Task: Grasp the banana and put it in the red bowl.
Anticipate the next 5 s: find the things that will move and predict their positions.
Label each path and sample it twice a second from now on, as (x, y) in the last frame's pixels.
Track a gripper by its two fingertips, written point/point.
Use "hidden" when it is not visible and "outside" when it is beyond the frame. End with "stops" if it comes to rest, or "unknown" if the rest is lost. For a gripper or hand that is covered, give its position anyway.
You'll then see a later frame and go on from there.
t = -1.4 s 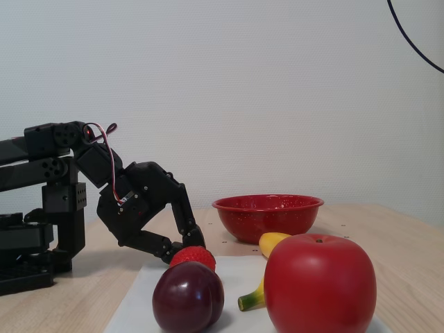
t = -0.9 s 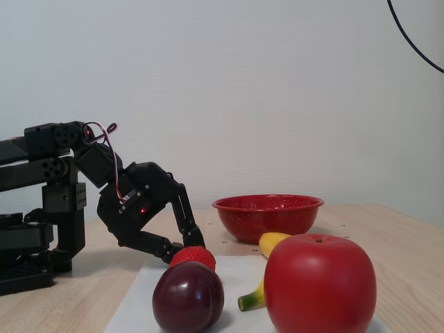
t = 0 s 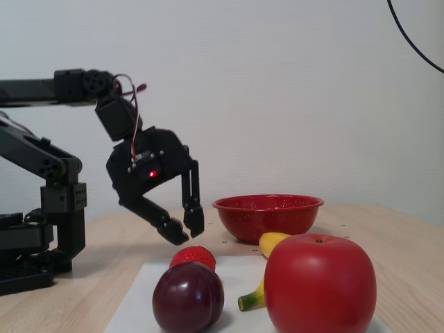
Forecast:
yellow banana: (281, 269) (281, 269) (281, 269) (281, 269) (281, 269) (281, 269) (288, 269) (289, 269) (268, 225) (253, 181) (253, 177)
black robot gripper: (185, 241)/(195, 235) (218, 218)/(230, 214) (242, 211)/(259, 207) (248, 233)/(299, 219) (256, 259)/(333, 237) (265, 274)/(343, 251) (273, 275)/(329, 257) (275, 274)/(323, 259) (255, 229)/(302, 220) (240, 187)/(284, 175) (242, 186)/(277, 171)

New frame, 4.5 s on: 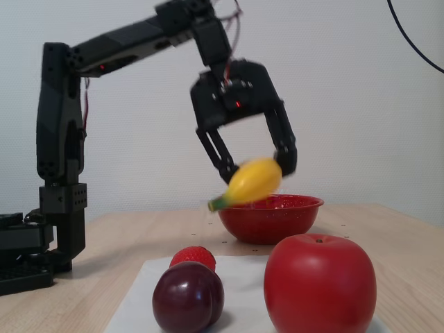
yellow banana: (253, 181) (253, 177) (254, 173) (254, 173) (252, 190) (261, 199) (259, 199) stops
black robot gripper: (240, 187)/(284, 175) (242, 186)/(277, 171) (244, 185)/(270, 167) (244, 187)/(263, 168) (237, 203)/(259, 182) (230, 202)/(263, 178) (240, 183)/(254, 175) (231, 156)/(240, 149) (200, 164)/(209, 155) (214, 208)/(223, 197) (219, 244)/(227, 233)

